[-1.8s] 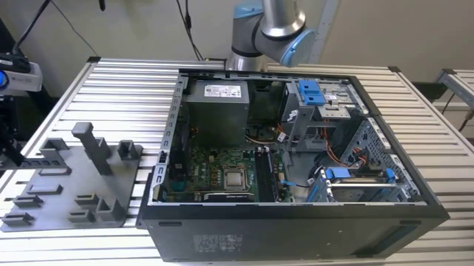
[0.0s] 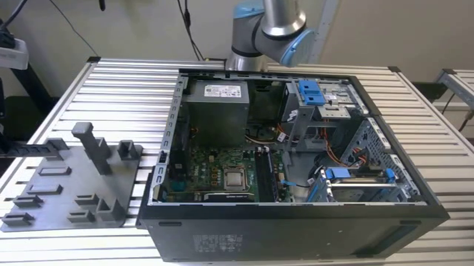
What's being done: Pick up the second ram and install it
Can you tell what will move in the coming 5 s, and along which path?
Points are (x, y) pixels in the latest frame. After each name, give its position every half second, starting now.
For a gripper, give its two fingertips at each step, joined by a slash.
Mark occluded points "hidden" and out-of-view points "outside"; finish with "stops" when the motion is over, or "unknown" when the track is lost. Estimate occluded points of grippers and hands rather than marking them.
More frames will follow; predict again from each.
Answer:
RAM stick: (11, 151) (6, 146) (2, 141) (0, 136) (0, 132) (0, 127) (0, 123) (0, 122) (0, 122) (0, 122) (4, 122)
gripper: (1, 153)/outside outside outside outside outside outside outside outside outside outside outside

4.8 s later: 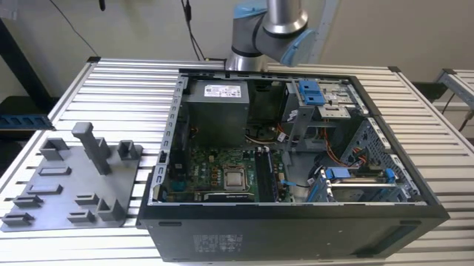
RAM stick: (0, 122) (10, 122) (20, 122) (30, 122) (40, 122) (51, 122) (60, 122) (69, 122) (77, 122) (86, 122) (96, 122)
gripper: outside (1, 124)/outside (12, 124)/(11, 126) (23, 124)/(21, 126) (34, 124)/(33, 126) (45, 124)/(44, 126) (54, 124)/(53, 126) (63, 123)/(62, 125) (72, 123)/(71, 125) (82, 123)/(81, 125) (91, 123)/(90, 125)

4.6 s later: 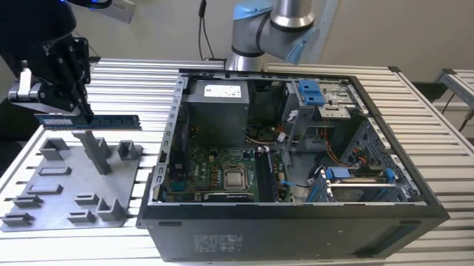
RAM stick: (88, 122) (98, 122) (108, 122) (118, 122) (128, 122) (139, 122) (150, 122) (162, 123) (174, 123) (187, 123) (198, 123)
gripper: (84, 123)/(83, 125) (93, 123)/(92, 125) (102, 123)/(101, 125) (111, 123)/(111, 125) (122, 123)/(121, 125) (133, 122)/(132, 124) (145, 122)/(145, 124) (156, 122)/(156, 124) (168, 122)/(168, 124) (181, 122)/(181, 124) (192, 122)/(192, 124)

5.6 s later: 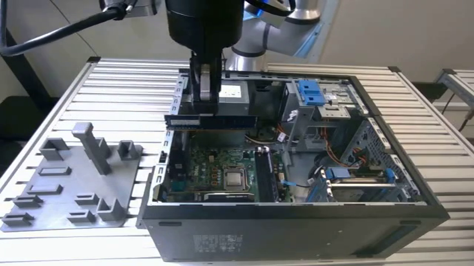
RAM stick: (211, 123) (222, 123) (233, 123) (245, 123) (258, 123) (271, 123) (283, 123) (289, 123) (292, 123) (296, 123) (299, 123)
gripper: (206, 122)/(206, 123) (217, 121)/(217, 123) (228, 121)/(228, 123) (241, 121)/(241, 123) (253, 121)/(254, 123) (266, 121)/(267, 123) (278, 121)/(279, 122) (286, 120)/(286, 122) (293, 120)/(294, 122) stops

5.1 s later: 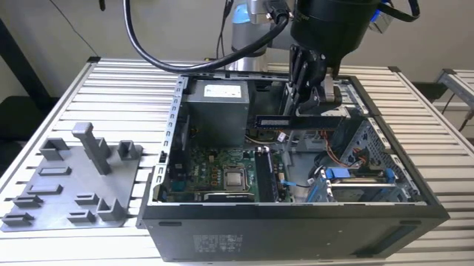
RAM stick: (300, 123) (298, 119) (297, 115) (295, 111) (293, 106) (292, 102) (291, 98) (290, 95) (288, 91) (286, 87) (286, 84)
gripper: (295, 120)/(296, 122) (294, 117)/(295, 119) (292, 113)/(293, 115) (291, 109)/(291, 110) (289, 104)/(289, 106) (287, 100)/(288, 102) (286, 96)/(286, 98) (284, 92)/(285, 94) (283, 89)/(283, 90) (282, 85)/(282, 86) (280, 82)/(281, 83)

